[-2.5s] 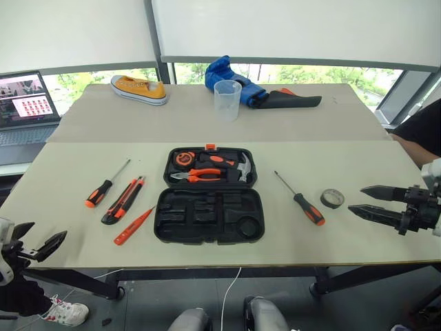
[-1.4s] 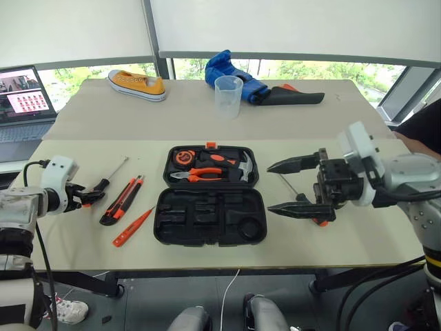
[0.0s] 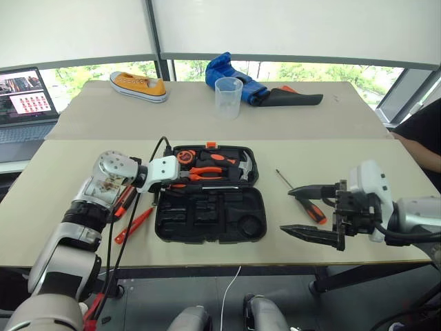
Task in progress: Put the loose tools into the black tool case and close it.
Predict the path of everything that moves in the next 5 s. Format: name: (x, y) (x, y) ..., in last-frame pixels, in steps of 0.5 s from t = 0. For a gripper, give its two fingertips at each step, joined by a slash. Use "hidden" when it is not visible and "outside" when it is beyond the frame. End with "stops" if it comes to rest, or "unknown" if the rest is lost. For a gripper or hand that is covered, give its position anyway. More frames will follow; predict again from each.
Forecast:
black and orange screwdriver: (198, 187) (196, 195) (196, 193) (198, 193) (199, 194) (196, 194) (192, 195) (190, 195) stops
black and orange screwdriver: (305, 201) (305, 201) (305, 201) (306, 201) (307, 202) (303, 200) (298, 197) (269, 193) (223, 196) (217, 204) (215, 203)
orange voltage tester pen: (134, 226) (133, 226) (134, 226) (136, 226) (137, 225) (133, 226) (129, 228) (127, 229) (125, 231) stops
orange and black utility knife: (123, 200) (123, 200) (123, 200) (125, 199) (126, 200) (122, 201) (118, 202) (117, 203) (114, 204) stops
roll of black tape: (333, 197) (333, 197) (333, 197) (334, 197) (335, 198) (331, 197) (326, 195) (325, 194) hidden (323, 193) (323, 193)
black tool case: (209, 196) (209, 196) (209, 194) (210, 194) (211, 194) (208, 194) (205, 194) (203, 194) stops
left gripper: (186, 182)/(185, 192) (185, 191)/(183, 200) (187, 184)/(186, 205) (200, 190)/(198, 194) (205, 173)/(204, 184) (211, 161)/(210, 186) (215, 186)/(211, 218) (188, 194)/(189, 225) (161, 194)/(168, 224) (162, 189)/(171, 218) (162, 186)/(173, 217)
right gripper: (287, 192)/(280, 228) (285, 191)/(278, 224) (284, 192)/(276, 225) (284, 192)/(276, 224) (299, 196)/(285, 222) (320, 201)/(298, 216) (315, 203)/(295, 210) (281, 195)/(272, 203) (236, 191)/(234, 204) (227, 196)/(226, 211) (221, 191)/(219, 207)

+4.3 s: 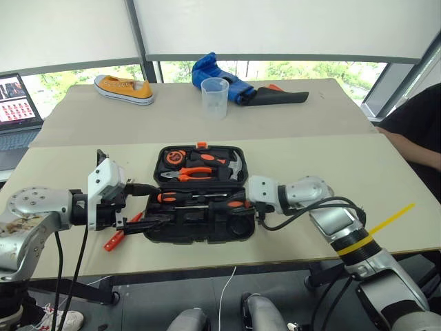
orange voltage tester pen: (123, 232) (124, 232) (123, 232) (123, 233) (122, 234) (125, 232) (125, 230) (124, 234) (126, 202) (156, 202) (178, 209)
left gripper: (162, 190)/(171, 219) (161, 187)/(172, 217) (164, 185)/(174, 216) (166, 185)/(175, 215) (140, 192)/(155, 217) (93, 210)/(115, 230) (96, 221)/(118, 241) (121, 228)/(131, 238) (121, 201)/(126, 208) (152, 199)/(153, 207) (177, 203)/(175, 213)
right gripper: (229, 199)/(228, 211) (225, 192)/(223, 211) (214, 190)/(212, 201) (209, 198)/(209, 204) (220, 178)/(218, 188) (234, 173)/(232, 198) (239, 178)/(238, 212) (243, 178)/(241, 213) (247, 186)/(247, 223) (251, 190)/(249, 226) (254, 191)/(250, 227)

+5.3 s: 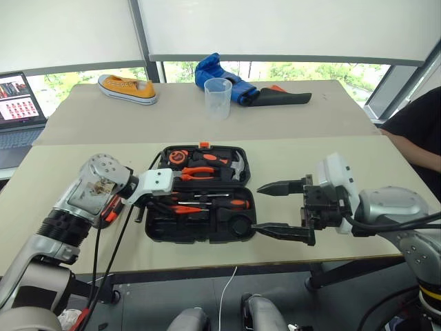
orange and black utility knife: (114, 204) (114, 204) (114, 204) (116, 203) (114, 204) (117, 203) (117, 202) (116, 203) (113, 204) (143, 195) (180, 230)
left gripper: (178, 203)/(175, 213) (181, 202)/(178, 211) (184, 203)/(182, 208) (183, 205)/(181, 208) (175, 203)/(174, 207) (165, 205)/(164, 209) (116, 215)/(126, 224) (57, 226)/(82, 241) (102, 204)/(121, 217) (139, 196)/(143, 207) (168, 226)/(164, 242)
right gripper: (256, 190)/(251, 227) (255, 191)/(249, 226) (253, 191)/(247, 226) (253, 192)/(246, 226) (250, 194)/(245, 228) (247, 193)/(243, 227) (237, 191)/(236, 226) (225, 190)/(228, 226) (226, 193)/(228, 230) (236, 199)/(235, 235) (244, 205)/(241, 243)

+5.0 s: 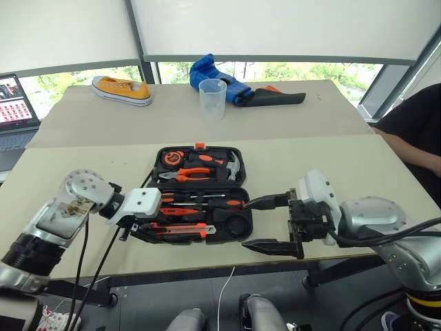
orange and black utility knife: (180, 230) (193, 224) (194, 225) (195, 226) (194, 226) (192, 227) (191, 229) (191, 229) (191, 227) stops
left gripper: (168, 226)/(164, 242) (180, 215)/(177, 237) (184, 215)/(181, 231) (185, 222)/(182, 226) (186, 221)/(183, 226) (193, 213)/(190, 217) (192, 217)/(188, 221) (192, 218)/(189, 222) (195, 223)/(192, 227) stops

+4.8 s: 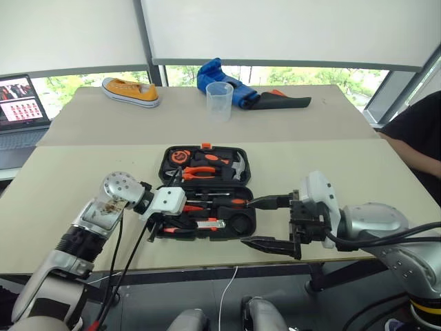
roll of black tape: hidden hidden hidden (325, 195) (320, 194) (322, 194) (315, 192) (252, 203) (235, 219) (234, 223) (237, 224)
left gripper: (198, 224)/(195, 228) (198, 220)/(196, 224) (198, 218)/(193, 222) (190, 214)/(183, 229) (198, 188)/(190, 219) (206, 181)/(201, 215) (206, 185)/(203, 221) (195, 201)/(188, 236) (195, 204)/(188, 240) (176, 189)/(175, 220) (136, 198)/(137, 202)
right gripper: (247, 203)/(240, 240) (247, 204)/(241, 240) (248, 205)/(242, 241) (275, 208)/(264, 237) (320, 198)/(302, 219) (319, 192)/(302, 204) (312, 189)/(301, 195) (247, 204)/(237, 212) (229, 220)/(225, 240) (240, 205)/(236, 217) (268, 196)/(267, 199)

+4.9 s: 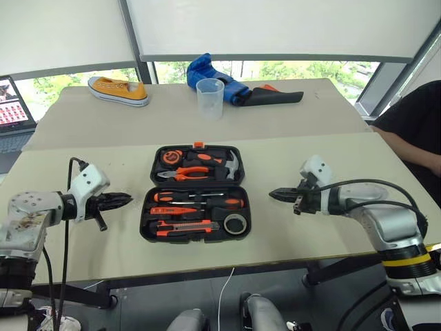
black and orange screwdriver: (184, 197) (194, 199) (202, 206) (200, 206) (197, 206) (196, 207) (195, 208) (198, 195) (201, 186) hidden hidden
black and orange screwdriver: (213, 203) (222, 205) (232, 211) (229, 210) (226, 209) (225, 211) (225, 213) (226, 202) (227, 193) hidden hidden
orange voltage tester pen: (174, 210) (185, 214) (194, 222) (192, 222) (190, 223) (188, 223) (186, 223) (189, 210) (192, 201) hidden hidden
orange and black utility knife: (187, 228) (198, 232) (209, 239) (207, 239) (205, 239) (202, 240) (201, 241) (202, 227) (204, 217) hidden hidden
roll of black tape: (235, 224) (247, 225) (260, 231) (257, 230) (255, 229) (252, 232) (251, 235) (251, 222) (251, 212) hidden hidden
black tool case: (196, 194) (207, 197) (216, 205) (214, 204) (212, 204) (210, 204) (209, 205) (211, 187) (214, 184) (220, 201) (224, 207)
left gripper: (132, 196)/(133, 199) (154, 208)/(154, 212) (163, 218)/(162, 223) (167, 199)/(167, 203) (172, 180)/(171, 184) (170, 172)/(169, 175) (166, 171)/(165, 174) (165, 156)/(165, 159) (156, 163)/(162, 169) (145, 171)/(152, 177) (170, 175)/(171, 180)
right gripper: (269, 192)/(269, 195) (262, 209)/(262, 213) (274, 217)/(274, 221) (262, 197)/(263, 201) (251, 176)/(251, 181) (246, 166)/(247, 170) (247, 163)/(247, 167) (255, 150)/(255, 153) (270, 161)/(266, 167) (277, 210)/(272, 218) (266, 228)/(264, 234)

